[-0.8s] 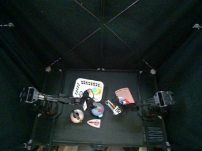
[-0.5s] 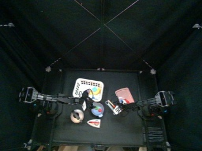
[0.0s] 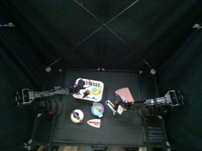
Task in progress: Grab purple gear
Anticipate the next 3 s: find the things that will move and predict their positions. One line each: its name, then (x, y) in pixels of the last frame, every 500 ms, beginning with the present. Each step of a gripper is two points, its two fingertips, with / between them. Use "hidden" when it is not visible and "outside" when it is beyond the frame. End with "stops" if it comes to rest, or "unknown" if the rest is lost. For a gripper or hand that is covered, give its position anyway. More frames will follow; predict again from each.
left gripper: (83, 98)/(88, 93) (85, 97)/(89, 92) (86, 96)/(90, 91) (86, 96)/(90, 91) (86, 96)/(89, 91) (87, 95)/(89, 91) (87, 94)/(88, 91)

